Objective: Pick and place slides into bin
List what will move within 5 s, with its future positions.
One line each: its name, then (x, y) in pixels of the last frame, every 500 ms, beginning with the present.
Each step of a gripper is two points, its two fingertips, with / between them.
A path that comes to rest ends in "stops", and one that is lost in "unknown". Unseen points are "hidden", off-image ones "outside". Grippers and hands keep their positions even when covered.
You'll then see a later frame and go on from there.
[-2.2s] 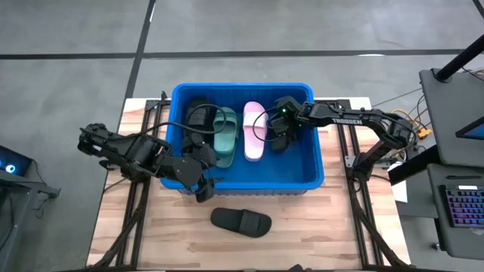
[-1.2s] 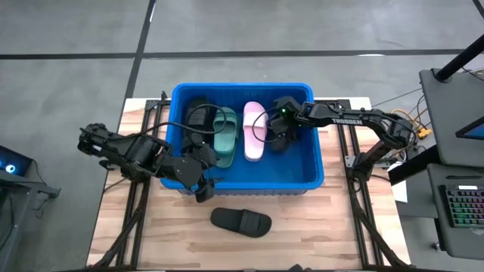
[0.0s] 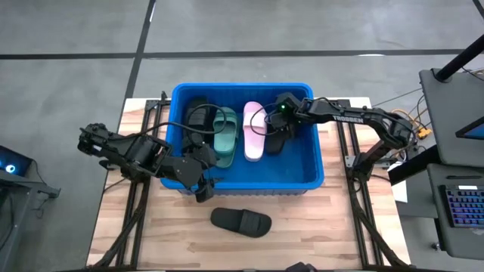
robot's left gripper: (219, 159)/(224, 176) (219, 159)/(224, 176) (219, 159)/(224, 176) (218, 161)/(223, 178) (224, 185)/(227, 201) (231, 202)/(238, 217) (232, 212)/(243, 224) (233, 220)/(246, 229) (238, 223)/(250, 229) (241, 221)/(253, 227) (242, 221)/(254, 227)
robot's right gripper: (277, 121)/(275, 112) (279, 128)/(278, 120) (284, 130)/(283, 120) (297, 145)/(298, 134) (314, 195)/(314, 182) (314, 230)/(316, 218) (305, 242)/(309, 230) (300, 239)/(305, 227) stops

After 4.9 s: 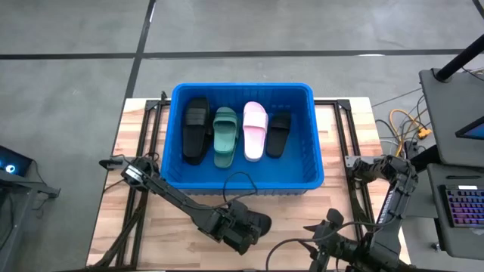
black slide 2: (241, 222) (245, 222) (247, 221) (250, 218) (261, 198) (272, 153) (271, 125) (268, 105) (268, 95) (271, 94) (272, 98)
robot's left gripper: (242, 221)/(254, 227) (246, 220)/(252, 223) (250, 224)/(250, 224) (251, 218)/(251, 218) (260, 200)/(260, 200) (272, 149)/(272, 149) (272, 127)/(272, 127) (262, 103)/(262, 103) (265, 93)/(265, 93) (267, 89)/(267, 89) (256, 98)/(256, 98)
robot's right gripper: (299, 240)/(303, 228) (297, 238)/(302, 227) (297, 239)/(302, 228) (299, 241)/(303, 229) (300, 237)/(304, 224) (305, 220)/(306, 216) (300, 212)/(300, 212) (296, 204)/(296, 204) (287, 178)/(287, 178) (295, 141)/(295, 141) (323, 134)/(323, 134)

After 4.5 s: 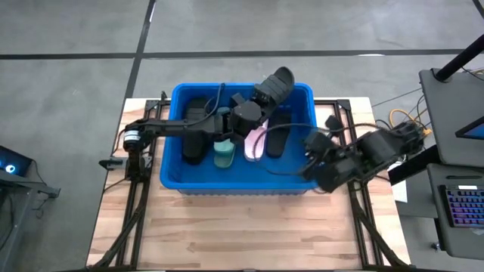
black slide 2: (271, 94) (272, 98) (273, 102) (278, 107) (287, 119) (284, 116) (280, 122) (280, 121) (281, 127) stops
robot's left gripper: (267, 89)/(267, 89) (256, 98)/(256, 98) (270, 102)/(270, 102) (273, 107)/(273, 107) (284, 113)/(284, 113) (282, 110)/(282, 110) (279, 117)/(279, 117) (278, 115)/(278, 115) (279, 121)/(279, 121) stops
robot's right gripper: (295, 141)/(295, 141) (323, 134)/(323, 134) (329, 134)/(329, 134) (323, 137)/(323, 137) (325, 136)/(325, 136) (325, 136)/(325, 136) (324, 136)/(324, 135) (319, 134)/(319, 134) (316, 135)/(316, 135) stops

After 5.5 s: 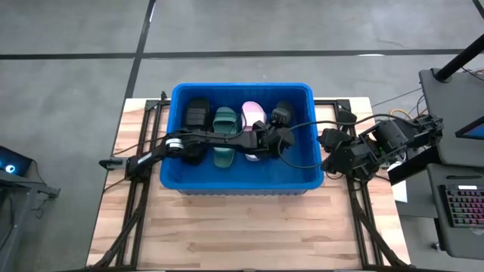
robot's left gripper: (281, 116)/(281, 116) (282, 115)/(282, 115) (282, 112)/(282, 112) (281, 112)/(281, 112) (283, 113)/(283, 112) (286, 117)/(287, 110) (285, 116)/(286, 110) (290, 118)/(291, 111) (291, 119)/(292, 112) (289, 121)/(291, 114) (287, 117)/(290, 110)

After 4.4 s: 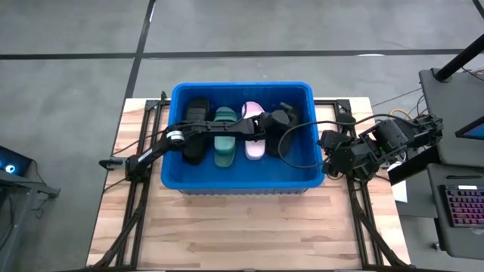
robot's left gripper: (290, 122)/(292, 115) (287, 116)/(289, 109) (283, 118)/(286, 112) (284, 120)/(287, 114) (287, 118)/(290, 112) (286, 122)/(290, 116) (289, 120)/(293, 115) (289, 128)/(293, 123) stops

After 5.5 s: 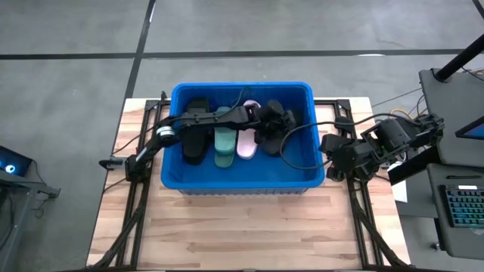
robot's left gripper: (284, 132)/(290, 129) (276, 129)/(283, 129) (258, 129)/(264, 132) (245, 129)/(247, 134) (238, 142)/(238, 143) (218, 144)/(218, 144) (204, 144)/(204, 144) (192, 145)/(192, 145) (181, 142)/(181, 142) stops
robot's right gripper: (319, 149)/(319, 149) (324, 147)/(324, 147) (331, 149)/(331, 149) (336, 150)/(336, 150) (338, 160)/(338, 160) (328, 162)/(328, 162) (323, 163)/(323, 162) (316, 165)/(316, 165) (309, 157)/(309, 157) (308, 146)/(308, 146) (325, 139)/(325, 139)

